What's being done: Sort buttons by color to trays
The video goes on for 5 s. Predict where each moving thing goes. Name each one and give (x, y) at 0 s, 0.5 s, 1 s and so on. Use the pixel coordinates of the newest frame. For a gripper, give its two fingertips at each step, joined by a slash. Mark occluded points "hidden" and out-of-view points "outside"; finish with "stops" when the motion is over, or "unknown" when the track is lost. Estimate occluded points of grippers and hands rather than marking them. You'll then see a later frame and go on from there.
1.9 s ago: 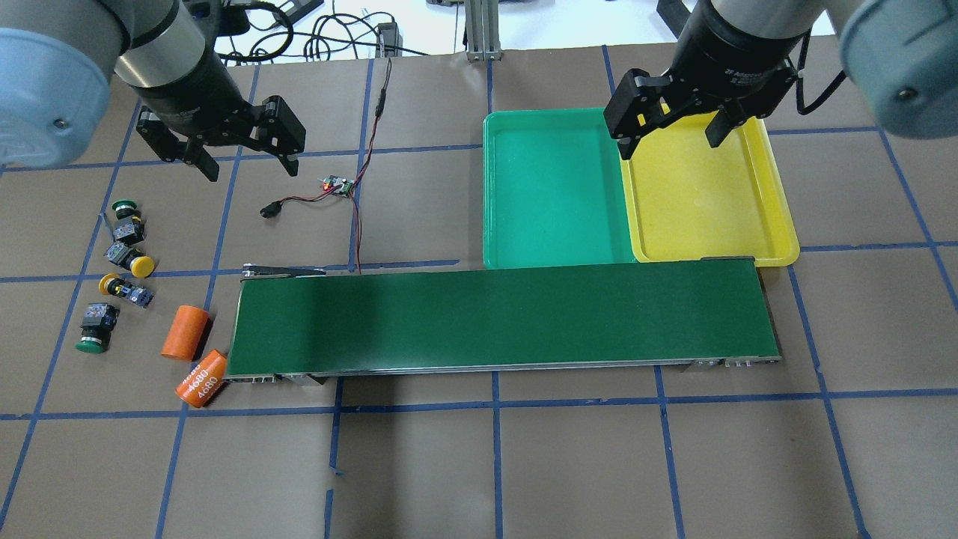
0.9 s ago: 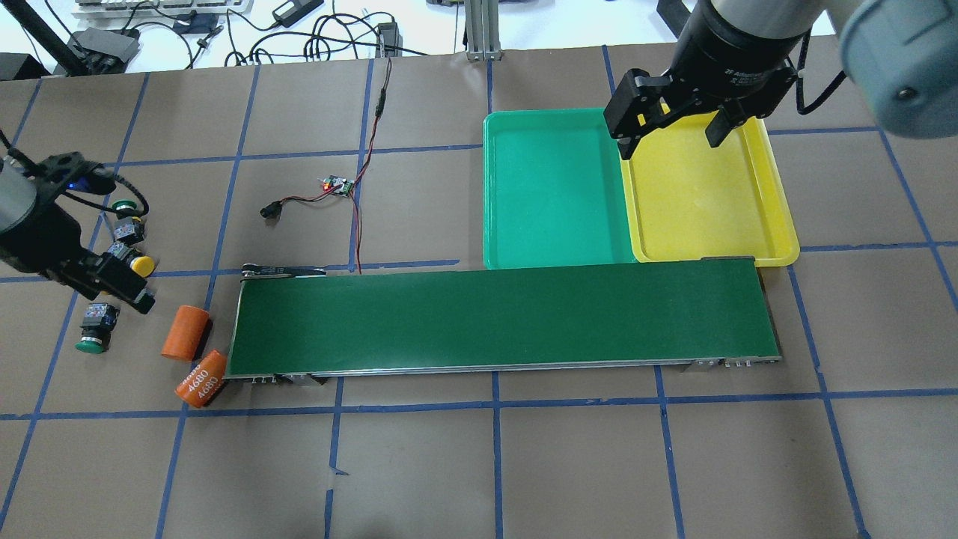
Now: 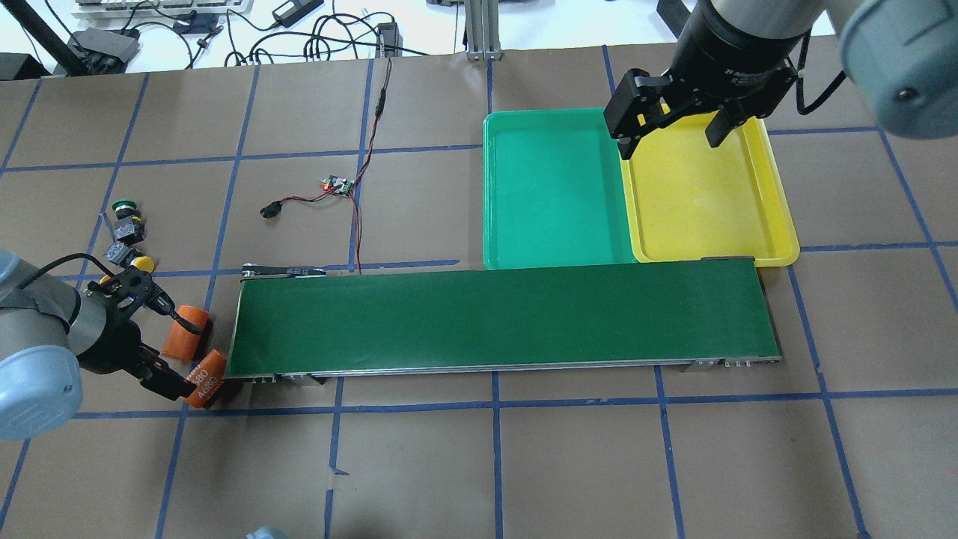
orange cylinder labeled 4680: (202, 379) (202, 379) (202, 379) (196, 370) (190, 361) (225, 344) (262, 325) (281, 319) (288, 319) (302, 318) (313, 317)
robot's left gripper: (157, 355)/(191, 385) (176, 360)/(201, 397) (182, 363)/(205, 401) (183, 360)/(205, 393) (176, 358)/(192, 375) (172, 311)/(184, 332) (252, 301)/(255, 329) (253, 285)/(257, 334) (165, 275)/(188, 317) (146, 299)/(186, 318) (154, 306)/(194, 322)

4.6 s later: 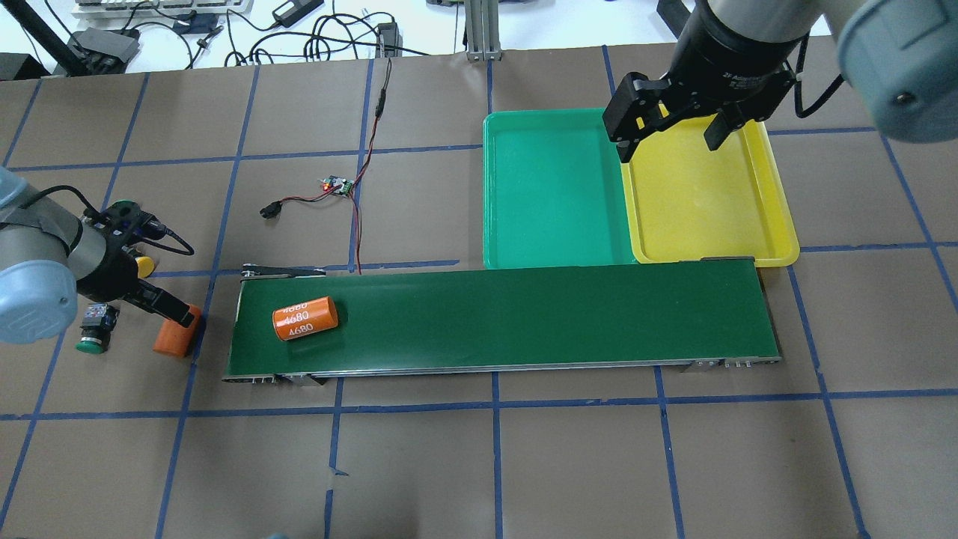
orange cylinder labeled 4680: (305, 317) (316, 317) (326, 317) (336, 316) (348, 316) (359, 316) (370, 315) (381, 314) (392, 314) (403, 314) (413, 313)
plain orange cylinder: (178, 331) (178, 331) (165, 321) (184, 293) (255, 312) (270, 324) (281, 322) (290, 321) (302, 320) (313, 320) (324, 319)
green push button: (97, 328) (97, 328) (97, 328) (97, 328) hidden hidden hidden hidden (97, 328) (102, 321) (110, 309)
robot's left gripper: (149, 300)/(190, 317) (155, 308)/(194, 324) (159, 306)/(181, 314) (175, 272)/(196, 287) (262, 294)/(271, 320) (275, 304)/(278, 338) (211, 286)/(235, 332) (107, 315)/(149, 339) (68, 321)/(114, 335) (70, 326)/(111, 334) (75, 321)/(97, 325)

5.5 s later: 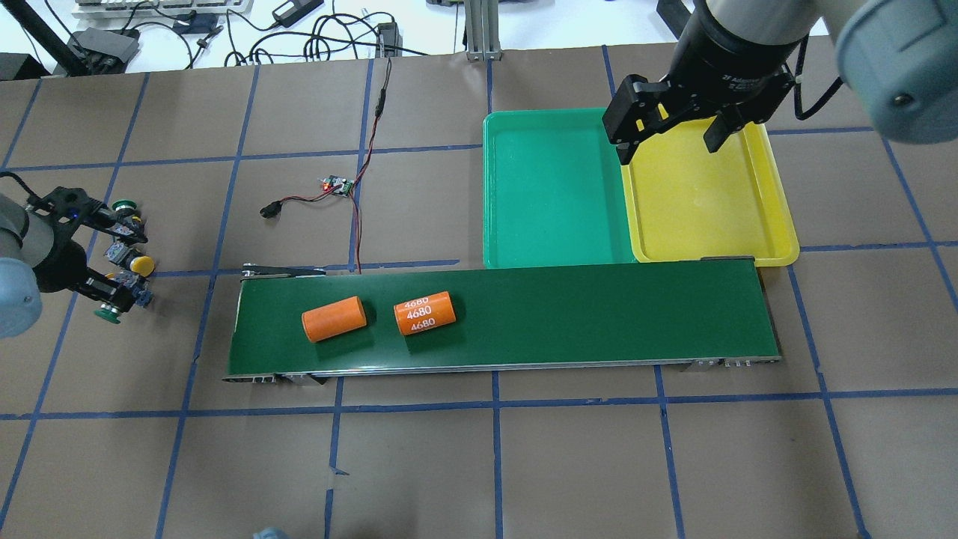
orange cylinder labeled 4680: (424, 313) (437, 313) (447, 313) (459, 312) (470, 311) (480, 311) (492, 310) (500, 310) (509, 310) (520, 310) (533, 309)
plain orange cylinder: (334, 319) (345, 319) (356, 319) (367, 318) (378, 317) (389, 317) (400, 316) (408, 315) (416, 315) (427, 314) (441, 313)
green push button: (118, 298) (209, 306) (268, 313) (287, 319) (300, 322) (311, 322) (322, 322) (331, 321) (338, 321) (350, 320) (363, 319)
yellow push button: (126, 290) hidden hidden hidden (126, 290) (126, 290) (126, 290) (126, 290) (126, 290) (135, 286) (149, 278)
robot's left gripper: (114, 294)/(134, 303) (204, 301)/(223, 313) (256, 312)/(280, 317) (259, 314)/(299, 318) (164, 278)/(221, 281) (91, 264)/(140, 276) (77, 272)/(115, 294) (96, 273)/(128, 296) (104, 279)/(135, 301) (108, 285)/(138, 300) (110, 278)/(144, 288)

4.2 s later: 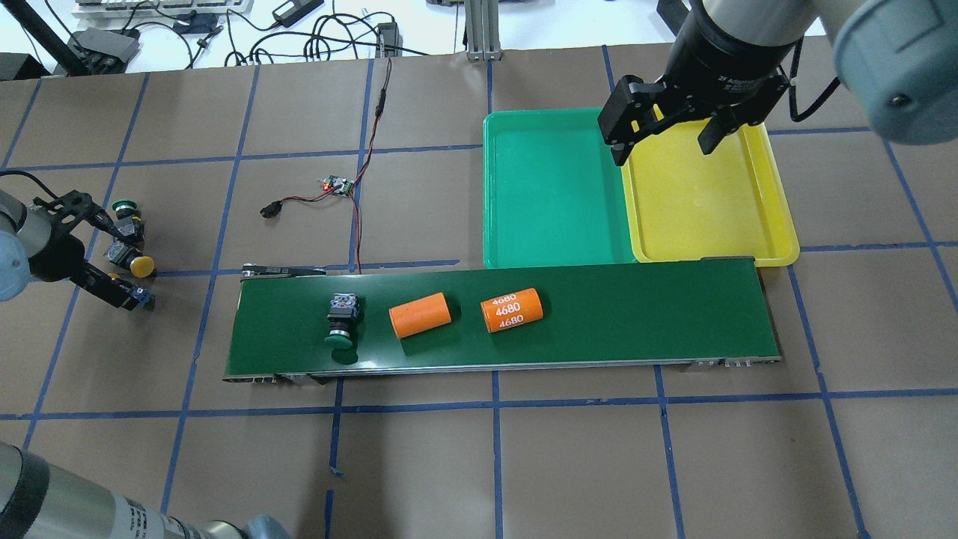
orange cylinder labeled 4680: (512, 310) (525, 309) (538, 309) (550, 308) (561, 307) (572, 307) (583, 307) (593, 307) (604, 305) (613, 305) (622, 305)
plain orange cylinder: (419, 314) (433, 314) (446, 313) (458, 313) (469, 313) (480, 313) (490, 312) (501, 311) (512, 311) (520, 311) (529, 311)
green push button: (341, 320) (355, 320) (369, 319) (380, 319) (390, 319) (401, 319) (411, 318) (421, 317) (433, 317) (441, 317) (449, 317)
yellow push button: (126, 290) (140, 283) (154, 275) (223, 287) (276, 306) (297, 322) (308, 324) (318, 323) (328, 323) (337, 323) (345, 323)
robot's left gripper: (105, 281)/(137, 302) (107, 283)/(137, 297) (121, 275)/(159, 283) (205, 288)/(251, 291) (259, 315)/(306, 314) (262, 308)/(319, 306) (193, 253)/(251, 252) (111, 225)/(161, 236) (80, 229)/(121, 246) (98, 235)/(135, 253) (105, 237)/(142, 254)

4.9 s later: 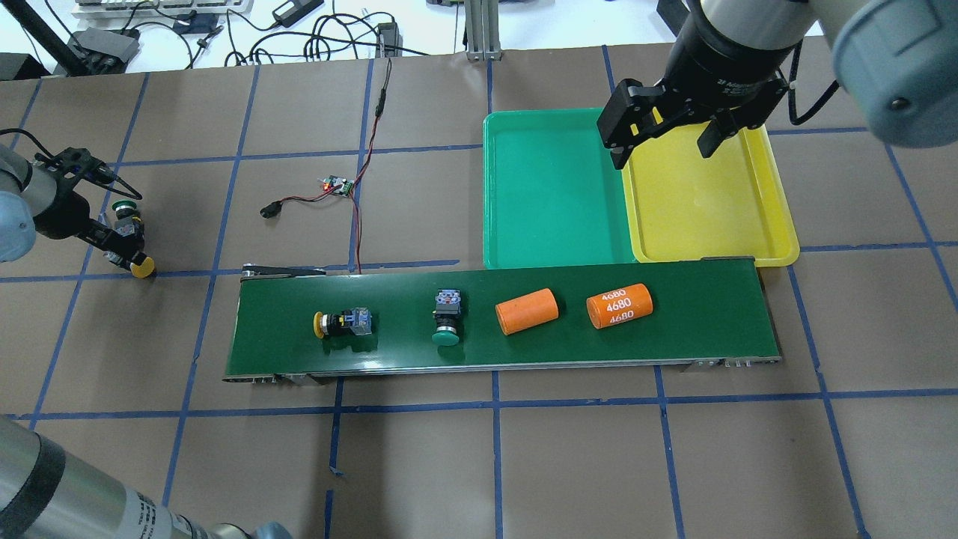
orange cylinder labeled 4680: (620, 305) (631, 305) (643, 304) (654, 304) (664, 304) (674, 303) (685, 303) (695, 302) (705, 302) (718, 301) (729, 301)
plain orange cylinder: (527, 311) (538, 311) (549, 310) (559, 310) (570, 309) (580, 308) (590, 308) (602, 308) (611, 308) (623, 307) (633, 307)
green push button: (448, 317) (458, 317) (469, 316) (480, 316) (490, 315) (500, 314) (510, 314) (521, 314) (531, 314) (543, 314) (554, 313)
yellow push button: (343, 323) (354, 323) (364, 322) (375, 322) (386, 321) (396, 320) (405, 320) (416, 320) (426, 320) (437, 320) (448, 319)
yellow push button: (130, 260) (130, 261) (129, 262) (131, 262) (156, 265) (212, 277) (284, 292) (319, 301) (328, 302) (340, 302) (351, 302)
robot's left gripper: (105, 238)/(142, 255) (110, 240)/(145, 257) (113, 244)/(148, 260) (114, 253)/(143, 266) (124, 260)/(159, 265) (215, 276)/(260, 274) (279, 294)/(326, 289) (286, 293)/(341, 286) (236, 236)/(294, 228) (153, 188)/(207, 182) (106, 198)/(156, 193)

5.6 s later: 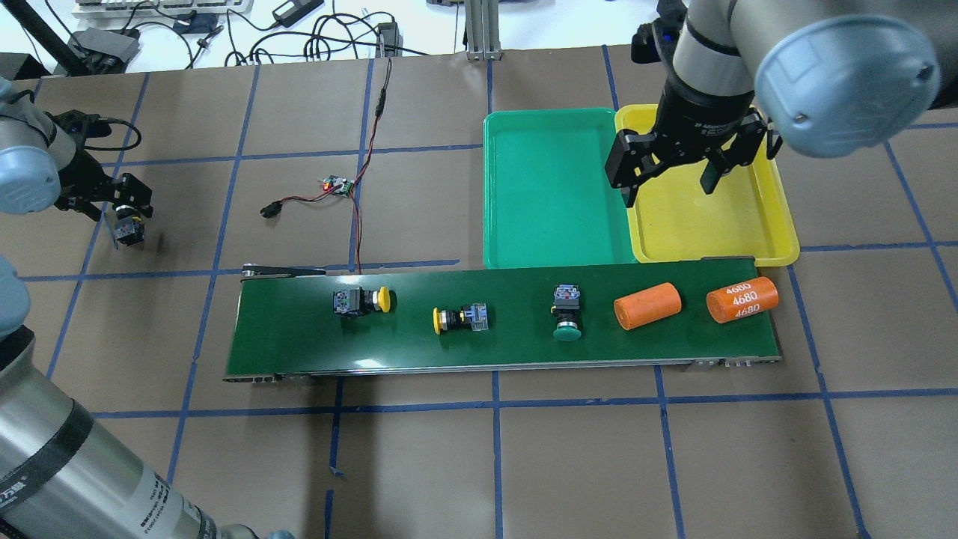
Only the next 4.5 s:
orange cylinder labeled 4680: (742, 299) (752, 299) (762, 299) (784, 295) (801, 292) (801, 292) hidden hidden hidden (817, 286)
plain orange cylinder: (647, 305) (657, 305) (666, 305) (676, 305) (687, 304) (698, 303) (711, 302) (722, 302) (732, 302) (742, 301)
green push button: (567, 313) (577, 312) (585, 311) (595, 311) (606, 311) (617, 311) (629, 310) (639, 308) (644, 285) (648, 261)
yellow push button: (461, 319) (470, 318) (479, 317) (489, 317) (499, 317) (511, 317) (523, 316) (532, 316) (542, 315) (553, 315)
yellow push button: (362, 301) (372, 301) (380, 301) (390, 301) (399, 300) (411, 299) (422, 299) (430, 299) (441, 299) (451, 298)
green push button: (127, 222) (127, 222) (129, 222) (154, 229) (231, 262) (302, 299) (324, 305) (337, 305) (347, 305) (357, 304)
robot's left gripper: (100, 213)/(148, 210) (105, 222)/(149, 220) (121, 229)/(141, 228) (165, 232)/(187, 232) (257, 275)/(282, 276) (301, 303)/(326, 304) (293, 297)/(337, 300) (251, 221)/(314, 225) (209, 187)/(283, 190) (201, 185)/(276, 185)
robot's right gripper: (629, 200)/(701, 189) (619, 253)/(684, 246) (617, 280)/(681, 277) (613, 292)/(677, 293) (611, 293)/(675, 293) (610, 293)/(674, 294) (603, 293)/(662, 294) (610, 318)/(660, 318) (635, 331)/(668, 329) (637, 294)/(663, 293)

